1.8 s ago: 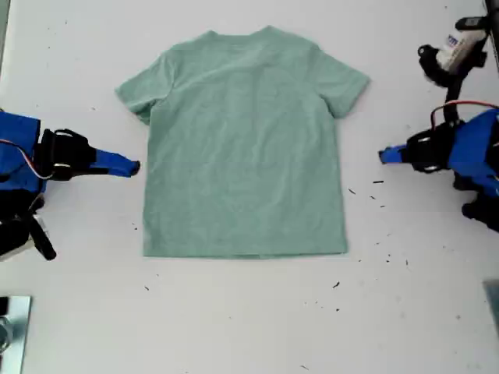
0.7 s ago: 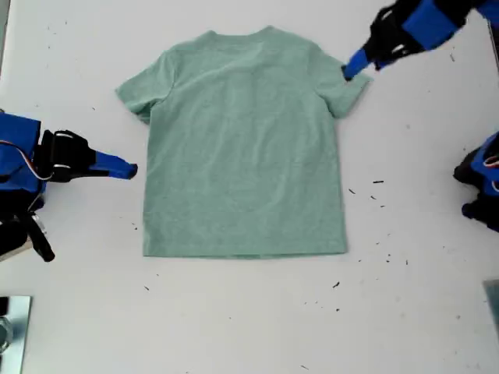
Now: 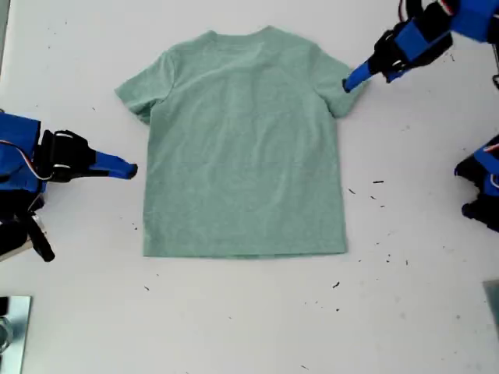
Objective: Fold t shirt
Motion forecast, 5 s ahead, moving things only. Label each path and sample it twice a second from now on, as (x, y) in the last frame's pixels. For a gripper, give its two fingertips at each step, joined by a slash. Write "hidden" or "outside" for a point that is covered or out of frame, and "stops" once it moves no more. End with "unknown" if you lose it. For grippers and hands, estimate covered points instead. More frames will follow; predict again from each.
green t-shirt: (244, 142) (256, 142) (269, 142) (266, 143) (260, 145) (260, 145) (260, 145) (260, 145) (260, 145) (252, 140) (249, 138)
robot's left gripper: (127, 176)/(127, 176) (127, 176)/(127, 176) (127, 179)/(127, 179) (127, 177)/(127, 177) (127, 177)/(127, 177) (128, 172)/(128, 172) (129, 96)/(129, 96) (143, 34)/(145, 35) (158, 55)/(186, 63) (170, 68)/(173, 69) (174, 44)/(175, 44)
robot's right gripper: (389, 59)/(356, 65) (375, 63)/(371, 64) (366, 41)/(364, 41) (279, 83)/(271, 85) (291, 57)/(268, 61) (402, 146)/(399, 146) (406, 151)/(403, 151) (403, 149)/(400, 149) (401, 146)/(398, 146) stops

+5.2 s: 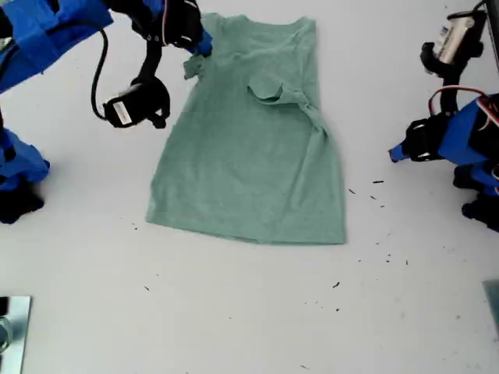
green t-shirt: (249, 138) (252, 142) (254, 145) (254, 145) (254, 145) (257, 144) (261, 144) (263, 146) (266, 149) stops
robot's left gripper: (204, 48)/(205, 48) (229, 86)/(254, 95) (168, 93)/(169, 93) (125, 174)/(125, 175) stops
robot's right gripper: (398, 146)/(396, 146) (398, 149)/(396, 149) (398, 150)/(396, 150) (399, 150)/(396, 150) (358, 159)/(328, 166) (355, 185)/(329, 188) (354, 193)/(353, 193) (343, 185)/(342, 185) (264, 192)/(247, 195) (327, 177)/(302, 183) (409, 159)/(406, 159)

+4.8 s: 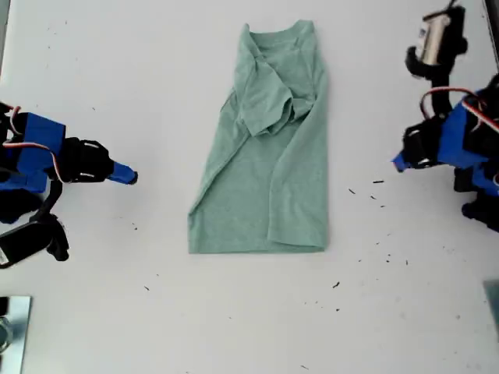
green t-shirt: (267, 150) (267, 150) (267, 150) (262, 149) (250, 149) (248, 149) (257, 143) stops
robot's left gripper: (126, 177)/(126, 177) (148, 178)/(148, 178) (182, 192)/(205, 204) (179, 199)/(199, 209) (172, 191)/(173, 192) (209, 182)/(209, 182) (234, 195)/(253, 205) (176, 196)/(180, 199) (115, 201)/(115, 201) (113, 201)/(113, 201) (175, 208)/(200, 223)
robot's right gripper: (404, 157)/(400, 157) (409, 158)/(406, 159) (406, 157)/(403, 157) (405, 158)/(402, 159) (405, 159)/(402, 160) (403, 159)/(400, 160) (403, 159)/(400, 159) (403, 159)/(400, 159) (403, 159)/(400, 159) (401, 163)/(398, 163) (292, 200)/(263, 212)

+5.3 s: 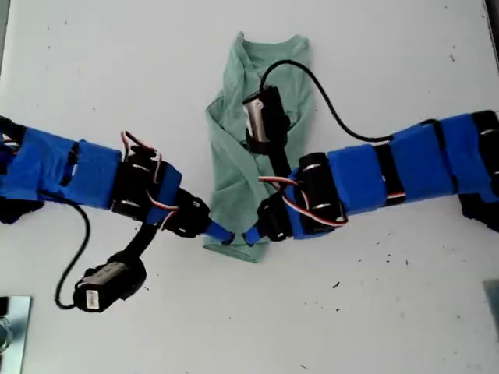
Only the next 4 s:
green t-shirt: (257, 143) (254, 149) (252, 156) (238, 176) (232, 154) (231, 118) (229, 115) stops
robot's left gripper: (189, 217)/(216, 235) (195, 211)/(219, 224) (218, 225)/(219, 226) (218, 275)/(219, 275) (240, 189)/(241, 189) (212, 91)/(231, 91) (117, 24)/(130, 12) (131, 133)/(131, 132) (129, 151)/(131, 150)
robot's right gripper: (281, 218)/(252, 229) (277, 225)/(255, 233) (272, 230)/(270, 232) (268, 256)/(266, 257) (267, 162)/(265, 163) (273, 72)/(254, 74) (383, 30)/(373, 25) (386, 122)/(383, 121) (391, 135)/(388, 135)

